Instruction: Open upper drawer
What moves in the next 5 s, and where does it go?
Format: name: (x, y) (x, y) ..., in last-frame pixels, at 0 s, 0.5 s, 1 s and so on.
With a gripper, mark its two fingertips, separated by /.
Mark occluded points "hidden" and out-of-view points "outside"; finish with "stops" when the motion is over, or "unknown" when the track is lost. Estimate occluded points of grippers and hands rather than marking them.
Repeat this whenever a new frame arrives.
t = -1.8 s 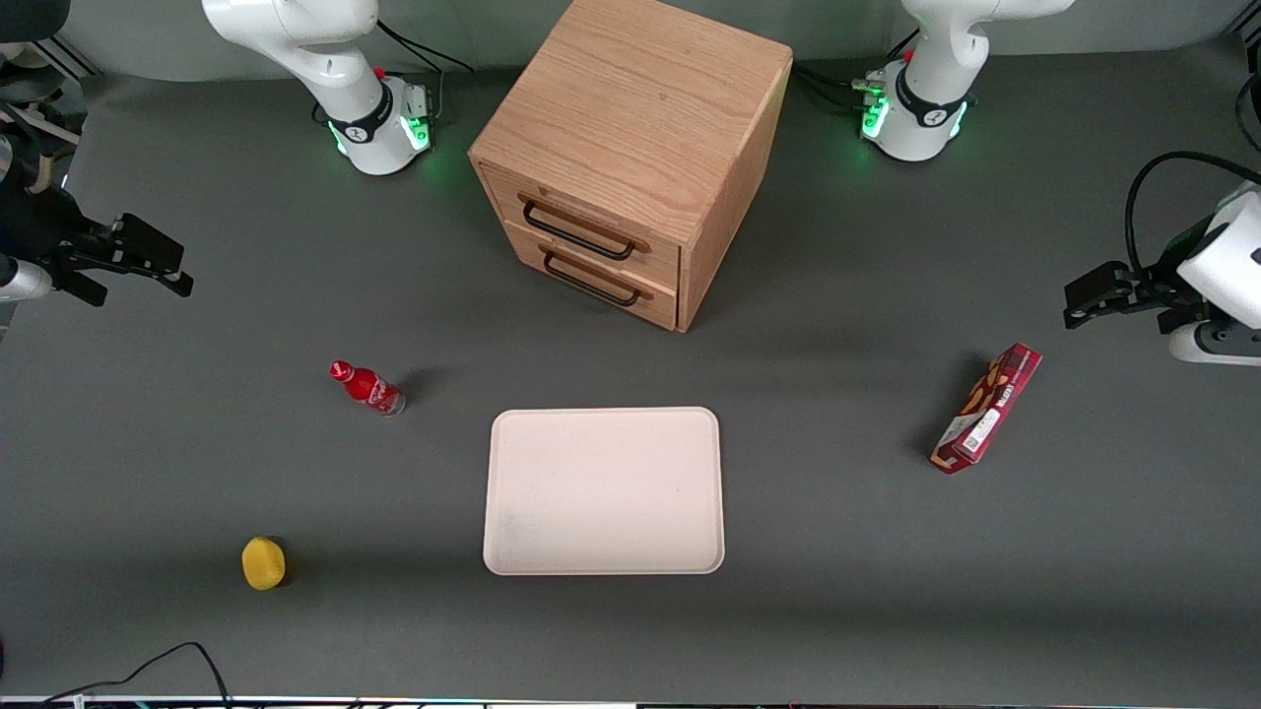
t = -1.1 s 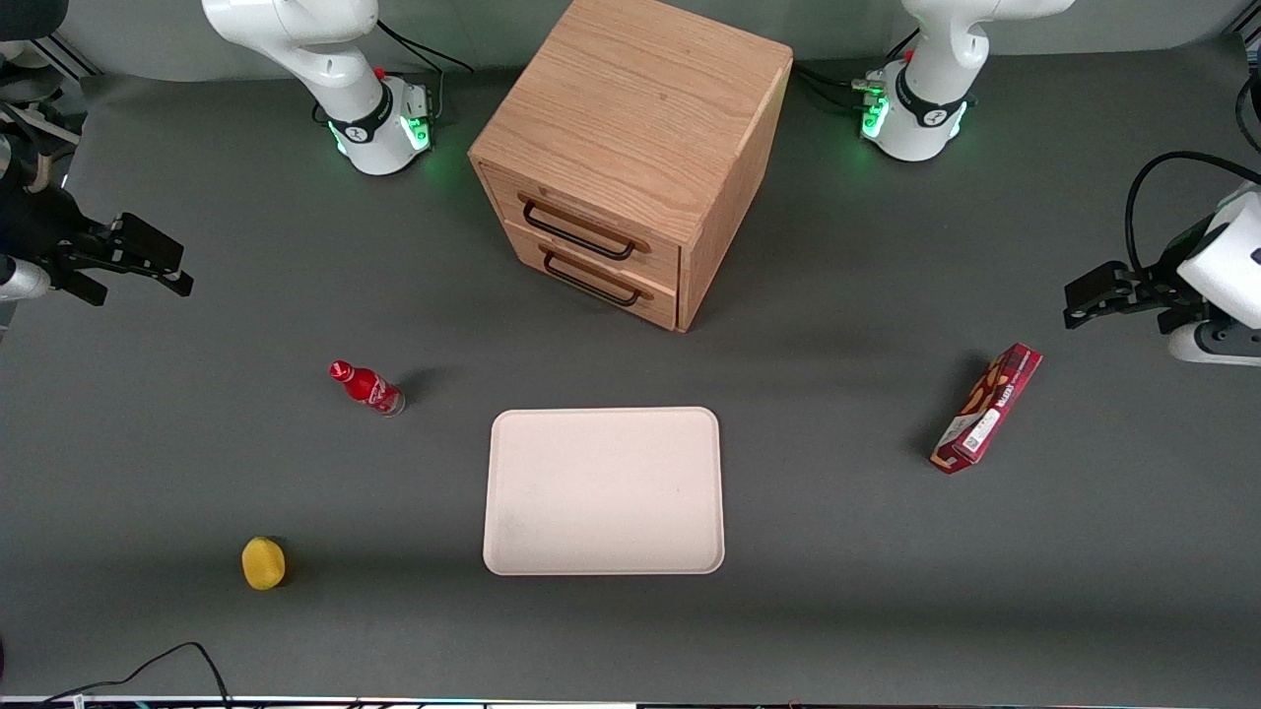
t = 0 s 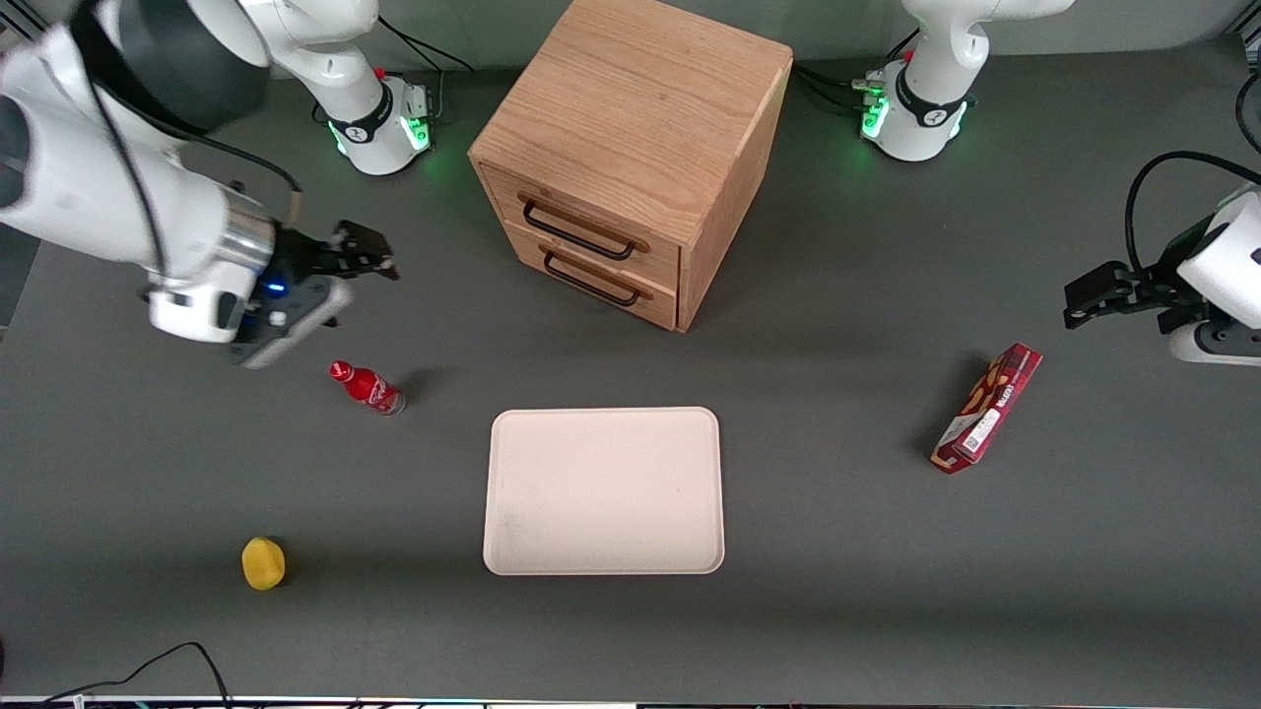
upper wooden drawer: (619, 169) (619, 169) (619, 169) (619, 169) (619, 169) (619, 169) (619, 169) (619, 169) (616, 175) (612, 181) (603, 194)
gripper: (339, 319)/(395, 275) (453, 313)/(493, 261) (516, 304)/(550, 251) (540, 291)/(573, 239) (549, 281)/(582, 230) (554, 280)/(586, 229) (558, 286)/(590, 236) (558, 288)/(591, 239) (559, 291)/(591, 242) (547, 309)/(580, 261) (538, 328)/(570, 278)

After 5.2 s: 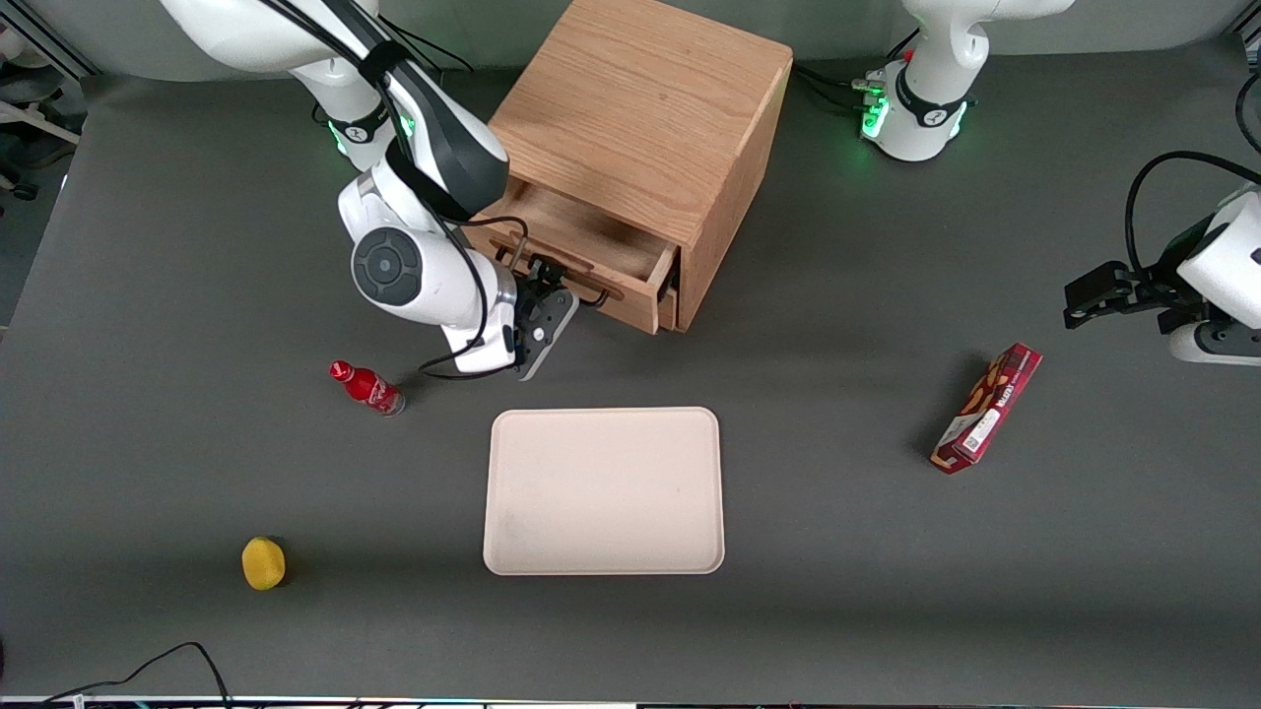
upper wooden drawer: (597, 205) (587, 221) (577, 237) (563, 259) (553, 273) (544, 288) (540, 292) (535, 296) (531, 297) (537, 293) (542, 289)
gripper: (530, 339)/(563, 289) (520, 361)/(553, 310) (509, 383)/(541, 332) (491, 407)/(524, 356) (480, 424)/(513, 373) (467, 441)/(501, 389) (462, 447)/(496, 395) (455, 452)/(488, 401) (447, 449)/(479, 397) (443, 445)/(476, 393) (451, 416)/(488, 362)

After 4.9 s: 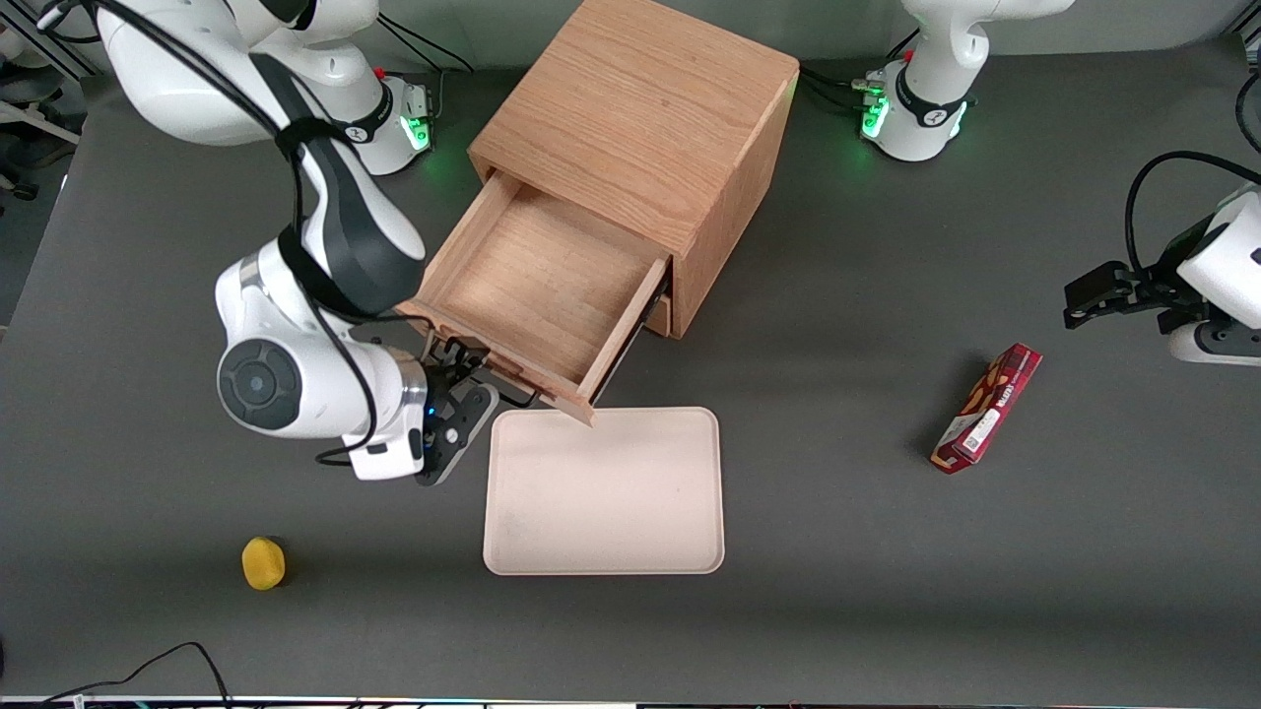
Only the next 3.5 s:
gripper: (448, 423)/(485, 369) (446, 373)/(487, 317) (383, 307)/(435, 248) (337, 263)/(404, 215) (241, 207)/(318, 179) (175, 210)/(251, 195) (169, 257)/(242, 239) (172, 261)/(248, 246)

